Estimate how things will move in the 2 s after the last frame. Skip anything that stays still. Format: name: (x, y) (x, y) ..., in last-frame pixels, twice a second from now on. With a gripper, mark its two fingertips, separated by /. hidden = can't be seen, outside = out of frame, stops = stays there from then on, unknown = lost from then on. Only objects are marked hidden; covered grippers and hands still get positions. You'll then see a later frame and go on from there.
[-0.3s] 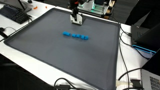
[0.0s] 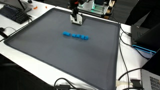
gripper: (76, 21)/(76, 21) (76, 19)/(75, 21) (75, 12)/(76, 15) (74, 5)/(79, 8) (74, 4)/(83, 7)

